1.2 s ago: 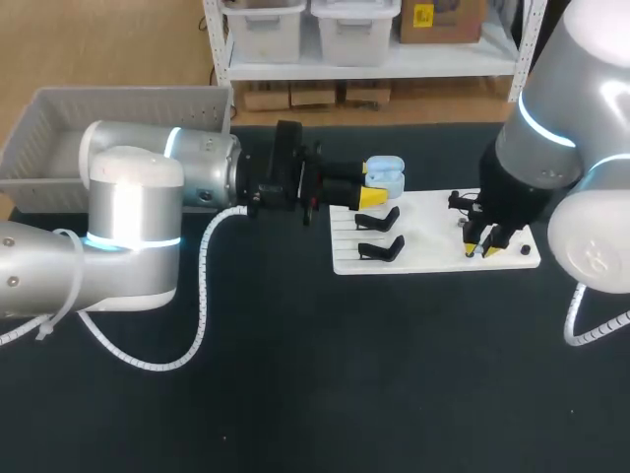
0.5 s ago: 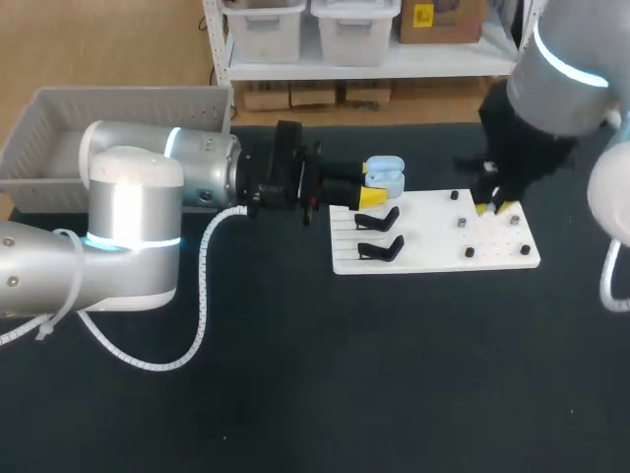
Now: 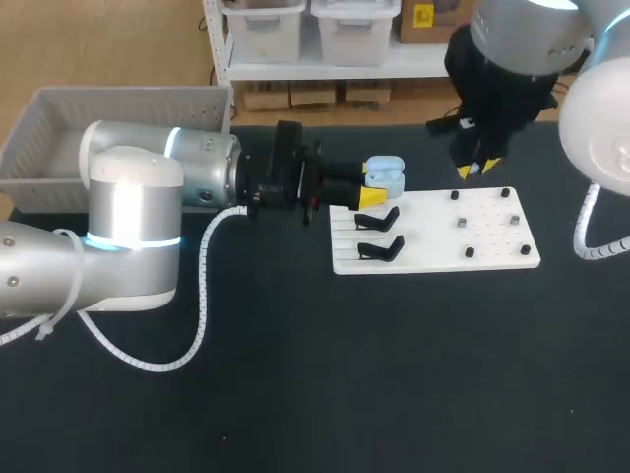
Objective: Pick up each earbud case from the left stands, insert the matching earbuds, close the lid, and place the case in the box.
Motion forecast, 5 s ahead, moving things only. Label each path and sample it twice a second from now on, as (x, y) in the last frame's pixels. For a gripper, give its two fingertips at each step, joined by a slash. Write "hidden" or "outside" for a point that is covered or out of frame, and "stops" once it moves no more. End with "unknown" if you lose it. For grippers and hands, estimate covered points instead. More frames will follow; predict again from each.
light blue earbud: (474, 169) (446, 170) (418, 171) (397, 169) (387, 169) (384, 170) (383, 170) (381, 170) (380, 173) stops
robot's right gripper: (465, 172)/(478, 169) (449, 176)/(460, 172) (411, 176)/(420, 170) (390, 172)/(400, 165) (380, 172)/(389, 166) (378, 173)/(387, 167) (376, 172)/(385, 166) (375, 172)/(384, 166) (373, 174)/(383, 168) (365, 159)/(407, 137) (390, 127)/(454, 119)

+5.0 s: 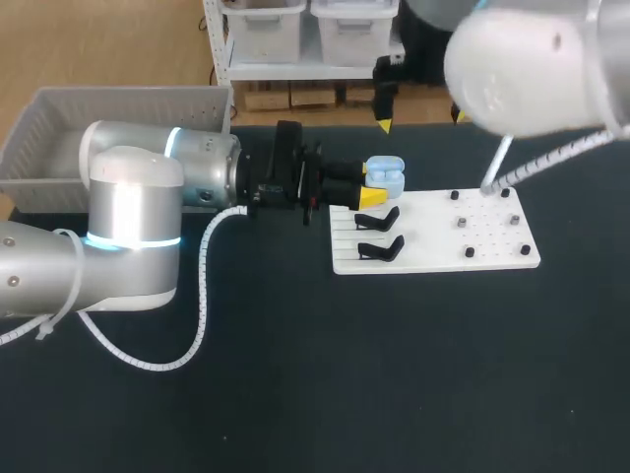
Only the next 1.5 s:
light blue earbud case: (385, 177) (385, 179) (356, 162) (319, 140)
robot's left gripper: (387, 180)/(386, 193) (387, 180)/(386, 193) (387, 180)/(386, 193) (331, 143)/(332, 155)
robot's right gripper: (390, 127)/(454, 119) (389, 159)/(450, 151) (396, 139)/(461, 130) (424, 129)/(494, 111)

